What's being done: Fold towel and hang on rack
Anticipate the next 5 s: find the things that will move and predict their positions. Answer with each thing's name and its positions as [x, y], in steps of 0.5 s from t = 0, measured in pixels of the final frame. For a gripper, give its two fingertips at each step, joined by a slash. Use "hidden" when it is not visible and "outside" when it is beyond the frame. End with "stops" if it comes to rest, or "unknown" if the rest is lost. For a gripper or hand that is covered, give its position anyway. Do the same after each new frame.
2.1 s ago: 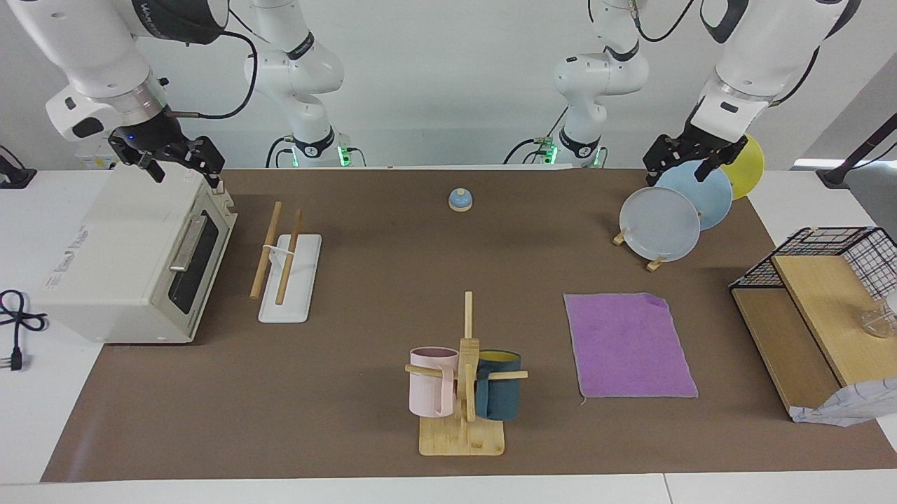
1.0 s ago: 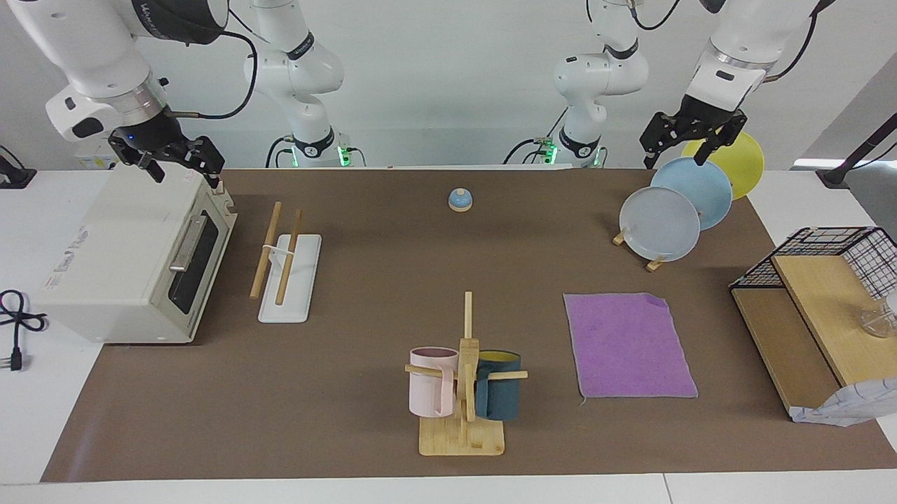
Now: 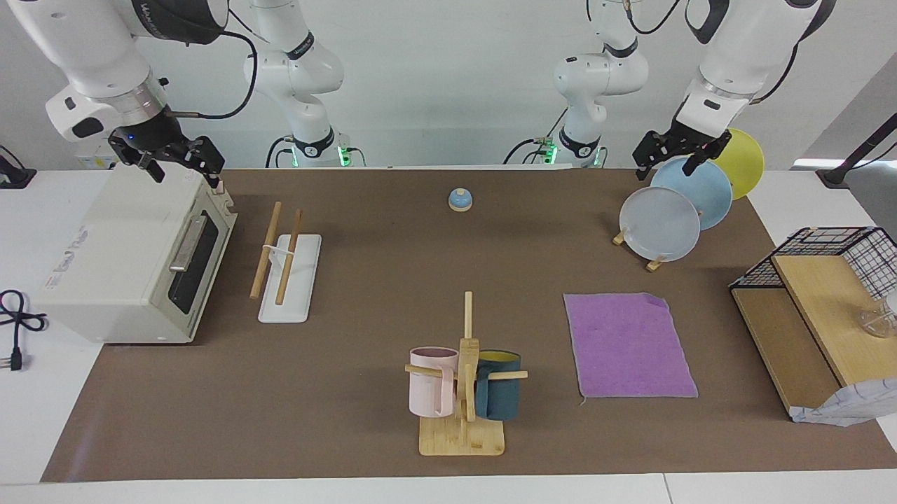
purple and grey towel: [629, 344] [629, 344] [629, 344] [629, 344] [629, 344] [629, 344] [629, 344] [628, 343] [596, 340] stops
robot's left gripper: [644, 199]/[686, 193] [651, 297]/[684, 287] [651, 303]/[677, 291] [648, 309]/[667, 298] [650, 310]/[666, 301] [657, 307]/[661, 305] [659, 306]/[660, 306] [650, 303]/[651, 303] [565, 293]/[566, 293] [564, 295]/[573, 298] [559, 289]/[598, 297]

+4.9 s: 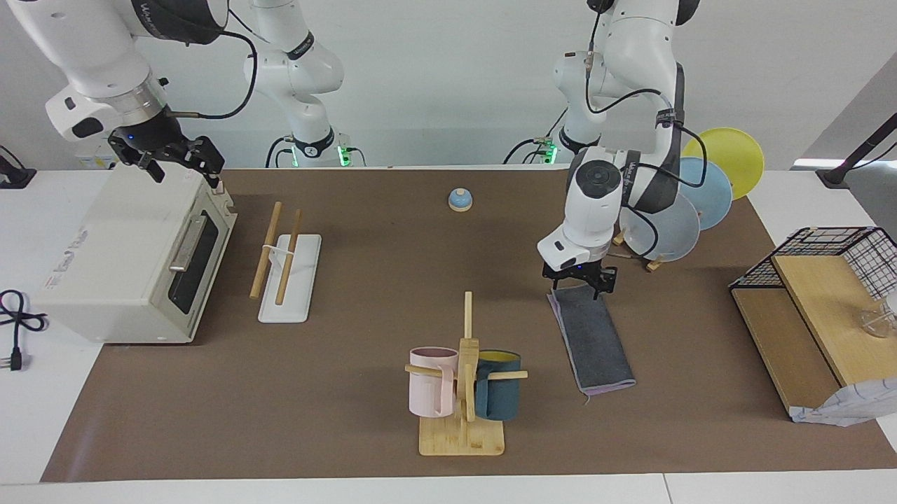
purple and grey towel: [593, 340] [593, 340] [593, 340] [593, 340] [593, 340] [591, 338] [583, 307] [524, 253] [481, 219] [451, 207] [451, 208]
robot's left gripper: [557, 289]/[592, 298] [589, 297]/[625, 305] [583, 307]/[612, 312] [583, 308]/[604, 312] [591, 311]/[595, 312] [594, 311]/[595, 311] [580, 284]/[580, 284] [535, 240]/[535, 239] [490, 205]/[490, 204] [459, 191]/[459, 190] [459, 191]/[458, 190]
robot's right gripper: [162, 178]/[213, 184] [162, 178]/[213, 184] [162, 178]/[213, 184] [161, 178]/[212, 184] [167, 179]/[219, 183] [182, 182]/[232, 183] [236, 174]/[270, 184] [287, 176]/[293, 198] [402, 180]/[402, 206] [423, 175]/[420, 204] [431, 185]/[429, 215]

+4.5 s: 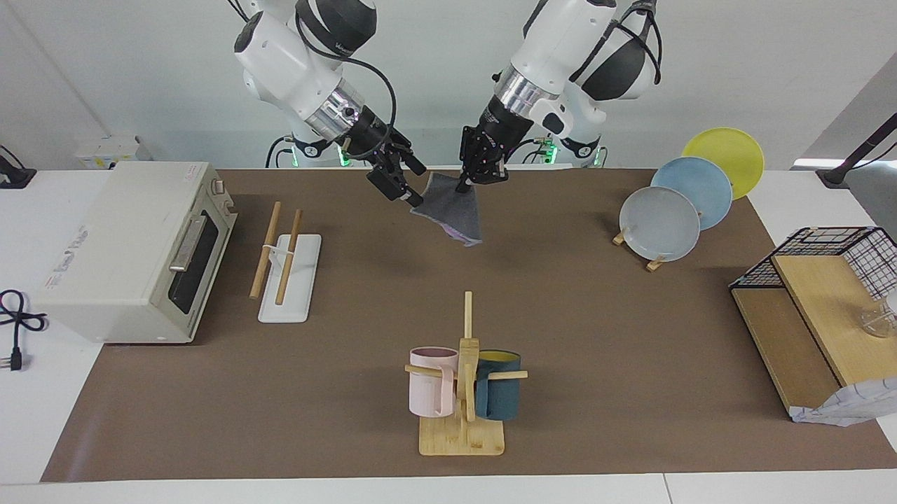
purple and grey towel: [451, 207] [451, 208] [451, 208] [451, 209] [448, 212] [381, 227] [318, 239] [283, 244] [278, 244] [284, 248] [287, 249]
robot's left gripper: [460, 191]/[460, 191] [459, 191]/[458, 190] [455, 190]/[455, 189] [455, 190]/[454, 189] [460, 198]/[451, 183] [513, 228]/[500, 197] [576, 243]/[579, 217] [609, 235]/[639, 221] [634, 202]/[679, 196] stops
robot's right gripper: [422, 175]/[419, 204] [431, 184]/[429, 214] [438, 202]/[438, 223] [442, 217]/[442, 218] [438, 215]/[438, 216] [379, 223]/[379, 223] [300, 228]/[301, 228] [250, 231]/[251, 231] [238, 230]/[239, 230] [225, 227]/[240, 230] [206, 217]/[248, 225]

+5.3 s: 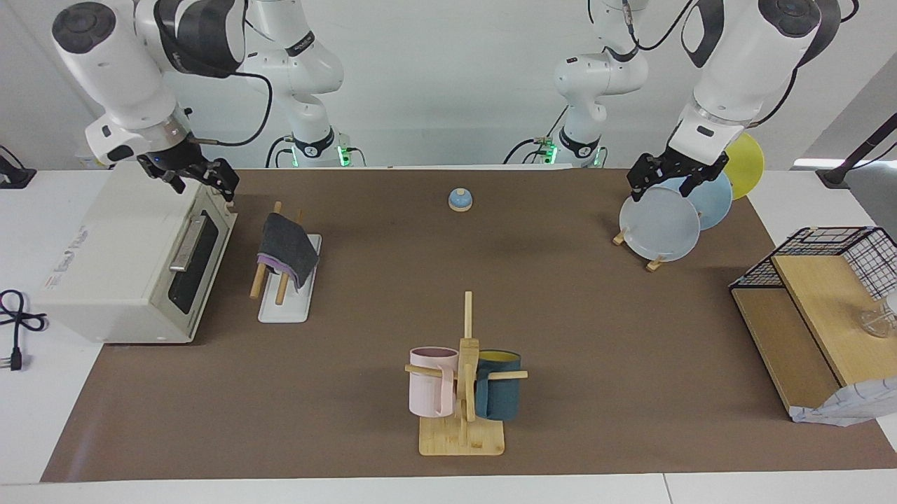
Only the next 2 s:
robot's right gripper: [182, 187]/[227, 195] [181, 168]/[229, 176] [180, 181]/[230, 188] stops

